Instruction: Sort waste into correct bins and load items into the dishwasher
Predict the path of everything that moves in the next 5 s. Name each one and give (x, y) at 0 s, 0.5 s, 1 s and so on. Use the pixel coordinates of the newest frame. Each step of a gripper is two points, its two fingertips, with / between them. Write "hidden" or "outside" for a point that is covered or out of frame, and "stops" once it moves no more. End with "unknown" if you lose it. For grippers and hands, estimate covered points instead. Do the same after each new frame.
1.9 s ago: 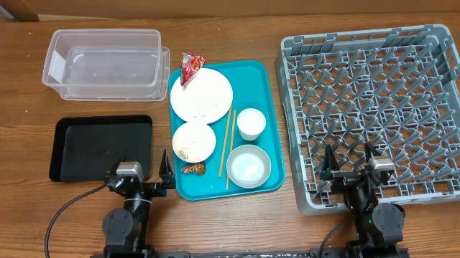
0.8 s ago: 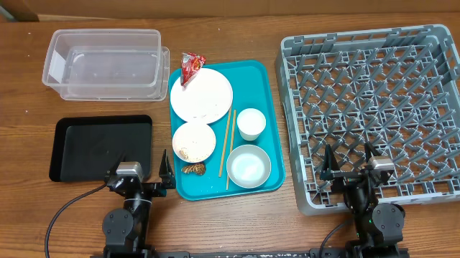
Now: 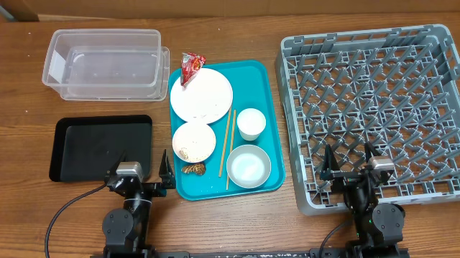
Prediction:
robot's left gripper: (128, 152)/(166, 151) (129, 153)/(165, 151) (128, 137)/(166, 135) (131, 114)/(170, 112) (130, 86)/(170, 85) (160, 70)/(196, 73) (172, 83)/(204, 86) (173, 78)/(203, 82) (174, 80)/(203, 84) (180, 80)/(197, 82) (181, 83)/(191, 84)
robot's right gripper: (328, 146)/(365, 143) (334, 143)/(368, 145) (345, 129)/(381, 135) (337, 112)/(376, 121) stops

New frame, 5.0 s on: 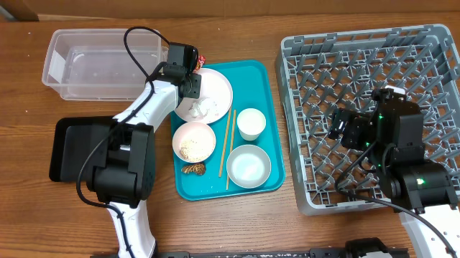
red snack wrapper: (193, 67) (197, 61) (201, 56) (167, 41) hidden hidden hidden (117, 67) (117, 67) (117, 67) hidden
crumpled white napkin: (203, 108) (203, 108) (203, 108) (203, 108) (203, 108) hidden hidden hidden (185, 53) hidden (144, 80)
robot's left gripper: (181, 83)/(191, 84) (184, 82)/(187, 83) (185, 83)/(185, 83) (156, 58)/(156, 58) (125, 75)/(129, 74) (148, 68)/(168, 65) (199, 104)/(219, 107) (204, 103)/(204, 103) (174, 62)/(174, 62) (131, 62)/(134, 62) (132, 74)/(151, 71)

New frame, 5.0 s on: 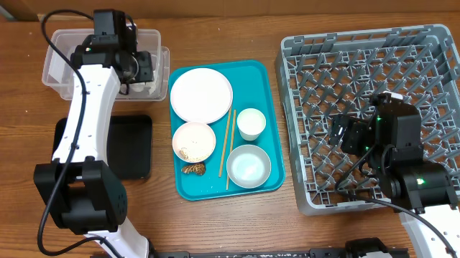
white cup: (251, 124) (251, 124) (251, 124) (252, 123) (234, 57) (266, 70) (286, 80) (291, 83) (320, 95) (367, 114) (414, 133)
robot's left gripper: (132, 74)/(151, 71) (183, 91)/(201, 92) (233, 103)/(251, 108) (241, 118)/(241, 118) (223, 60)/(223, 60) (256, 67)/(256, 67) (280, 82)/(280, 82) (282, 83)/(282, 83) (276, 86)/(281, 84) (191, 95)/(207, 92) (145, 79)/(164, 76)
robot's right gripper: (334, 121)/(373, 129) (334, 121)/(373, 129) (334, 121)/(373, 129) (334, 122)/(373, 130) (343, 84)/(381, 93) (282, 103)/(293, 84) (281, 103)/(291, 80) (283, 99)/(290, 80) (284, 96)/(291, 82) (314, 98)/(331, 100) (422, 115)/(445, 132)

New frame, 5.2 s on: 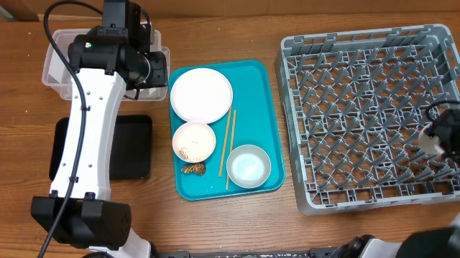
white cup: (433, 141) (430, 145) (426, 149) (423, 153) (425, 151) hidden (425, 151) stops
robot's left gripper: (146, 79)/(166, 77) (147, 80)/(167, 77) (147, 80)/(167, 77) (145, 81)/(169, 78) (143, 87)/(170, 84) stops
robot's right gripper: (427, 133)/(449, 152) (417, 142)/(438, 159) (409, 139)/(441, 166) (405, 135)/(434, 163) (399, 98)/(430, 122) (279, 119)/(313, 118) (251, 154)/(284, 149) (263, 174)/(279, 172) (269, 165)/(269, 165) (303, 94)/(303, 94) (439, 61)/(440, 61)

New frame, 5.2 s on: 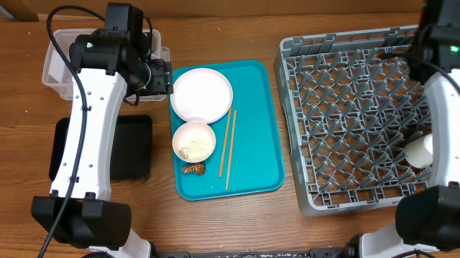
pale pink bowl: (194, 142) (194, 142) (194, 142) (194, 142) (194, 142) (194, 142) (194, 142) (194, 142) (194, 142) (194, 140) (181, 136)
white rice: (194, 149) (194, 149) (194, 149) (194, 149) (194, 149) (194, 149) (194, 149) (194, 149) (194, 149) (194, 147) (181, 144)
robot's left gripper: (142, 89)/(170, 86) (141, 94)/(170, 91) (141, 92)/(171, 89) (141, 92)/(171, 88) (140, 92)/(172, 88) (174, 102)/(205, 103) (201, 136)/(229, 141) (205, 148)/(228, 152) (210, 148)/(223, 151) (213, 149)/(213, 149) (205, 140)/(206, 140)
robot's right gripper: outside outside outside (422, 115)/(434, 122) (399, 89)/(429, 110) (331, 91)/(363, 103) (329, 93)/(361, 104) stops

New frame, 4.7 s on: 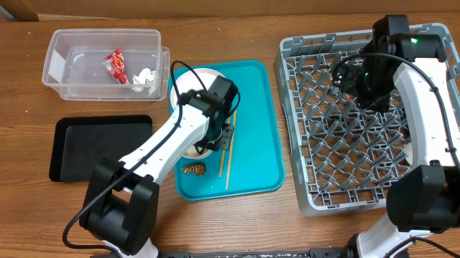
pale pink bowl: (195, 138) (171, 134) (141, 131) (124, 131) (116, 128) (116, 126) (114, 123) (126, 120) (143, 118) (189, 118) (226, 125)
white rice: (195, 146) (171, 142) (137, 140) (116, 151) (112, 157) (113, 157) (115, 156) (115, 156) (115, 156) (115, 155) (114, 151)
robot's left gripper: (215, 144)/(215, 144) (191, 134)/(191, 134) (153, 123)/(153, 123) (125, 124)/(125, 124) (117, 122)/(117, 122) (116, 120)/(116, 120) (113, 116)/(113, 116) (114, 117)/(114, 116) (115, 117)/(115, 116) (199, 114)/(199, 114) (246, 137)/(246, 138)

